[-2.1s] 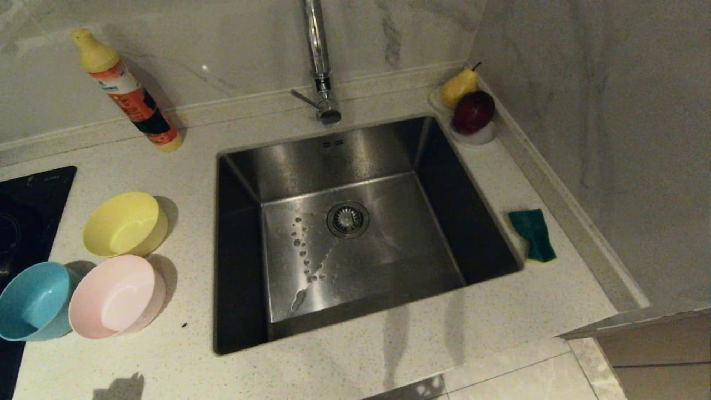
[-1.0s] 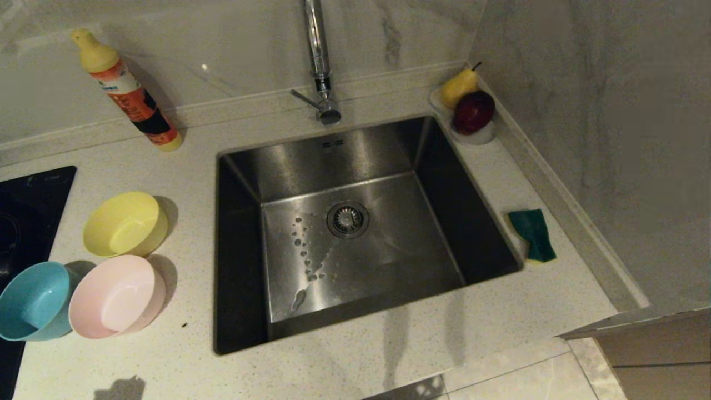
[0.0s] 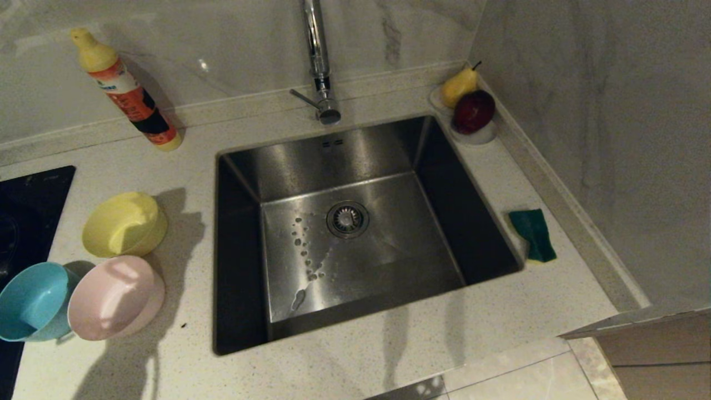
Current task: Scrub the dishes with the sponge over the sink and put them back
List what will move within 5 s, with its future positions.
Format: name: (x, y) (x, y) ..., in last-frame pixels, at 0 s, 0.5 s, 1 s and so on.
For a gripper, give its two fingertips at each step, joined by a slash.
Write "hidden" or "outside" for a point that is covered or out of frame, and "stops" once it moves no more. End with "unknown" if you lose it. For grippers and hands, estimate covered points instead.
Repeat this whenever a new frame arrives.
robot's left gripper: outside (97, 156)/(98, 155) (100, 165)/(139, 153) (85, 159)/(139, 140) (94, 149)/(151, 129) (104, 143)/(160, 122) (99, 137)/(155, 117) (110, 131)/(163, 112) (116, 125)/(169, 108) (121, 124)/(172, 107) (130, 121)/(168, 108)

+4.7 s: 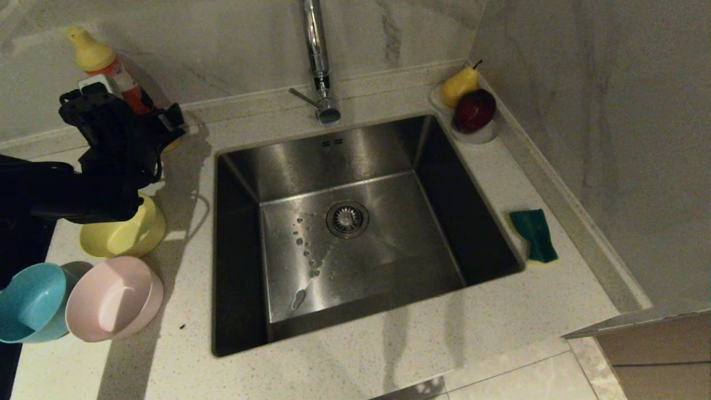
yellow and orange dish soap bottle: (128, 93) (130, 89) (128, 83) (100, 67) (72, 50) (54, 37) (82, 39) (109, 41) (157, 43) (270, 29) (407, 29)
robot's left gripper: (122, 123)/(173, 107) (136, 118)/(164, 109) (139, 113)/(163, 106) (118, 97)/(144, 88) (58, 48)/(92, 36) (19, 35)/(65, 28) outside/(51, 32) (95, 65)/(142, 79) (165, 55)/(210, 80) (254, 11)/(305, 41) (366, 42)/(416, 79)

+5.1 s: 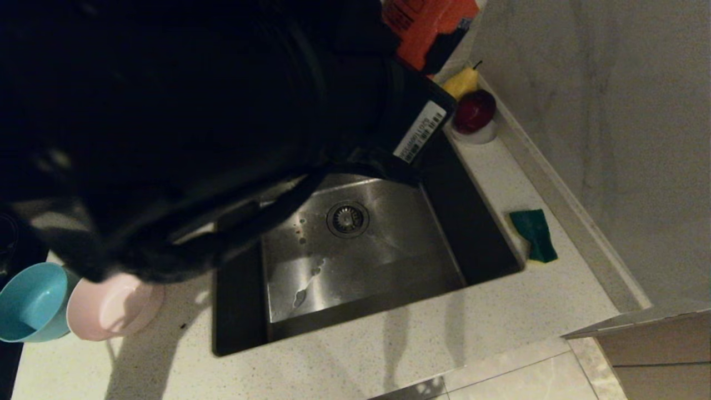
yellow and orange dish soap bottle: (428, 31) (514, 89) (542, 139) (543, 177) (538, 203) (523, 223) (502, 236) (490, 242) (482, 247) (474, 251) (471, 254)
robot's left gripper: (375, 54)/(423, 90) (421, 129)/(456, 163) (459, 166)/(487, 197) (478, 186)/(500, 217) (482, 204)/(497, 234) (466, 214)/(476, 245) (453, 221)/(459, 251) (444, 224)/(446, 252) (441, 227)/(441, 255) (437, 232)/(436, 259) (437, 234)/(436, 261)

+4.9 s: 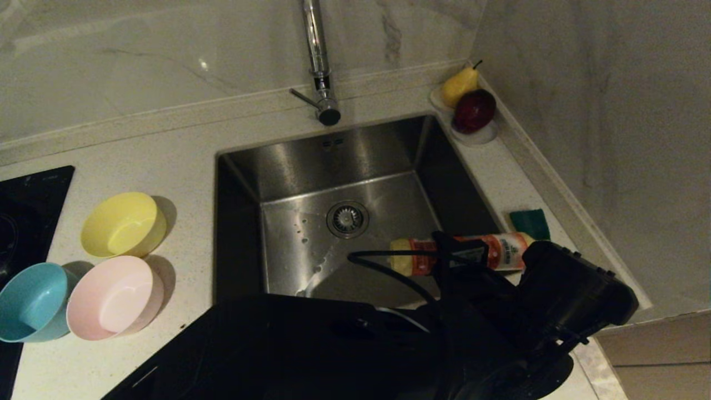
yellow and orange dish soap bottle: (472, 254) (464, 253) (466, 251) (469, 251) (472, 252) (472, 253) (474, 250) (476, 239) (472, 237) (468, 235) (469, 228)
robot's left gripper: (437, 234)/(436, 261) (430, 233)/(428, 259) (433, 230)/(431, 257) (439, 228)/(434, 255) (446, 225)/(438, 253) (447, 225)/(438, 253) (448, 224)/(441, 251) (446, 216)/(442, 244) (438, 218)/(434, 244) (433, 219)/(429, 244) (434, 212)/(433, 237)

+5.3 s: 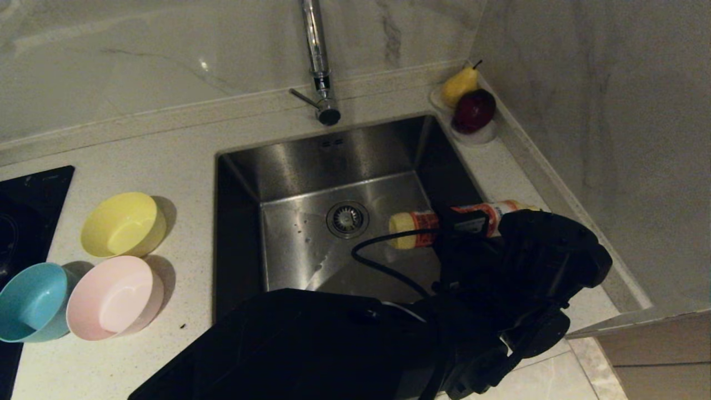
yellow and orange dish soap bottle: (471, 223) (476, 219) (472, 220) (472, 220) (472, 219) (477, 202) (481, 168) (497, 85) (478, 28) hidden hidden
robot's left gripper: (436, 206)/(435, 231) (449, 196)/(443, 222) (447, 197)/(438, 223) (447, 200)/(438, 226) (446, 196)/(439, 222) (444, 188)/(442, 214) (436, 166)/(447, 190) (443, 103)/(467, 127) (433, 42)/(471, 63) outside outside

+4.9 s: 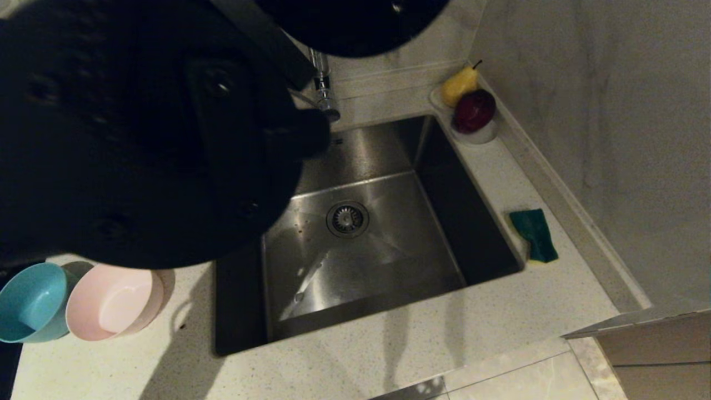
yellow and orange dish soap bottle: hidden hidden hidden hidden hidden (8, 56) (21, 93) (58, 94) (77, 98) (86, 101) (84, 103)
robot's left gripper: outside outside outside outside outside outside/(7, 43) (3, 113)/(42, 98) (69, 129)/(100, 116) (91, 130)/(118, 117) (85, 134)/(112, 121) (85, 136)/(110, 122)

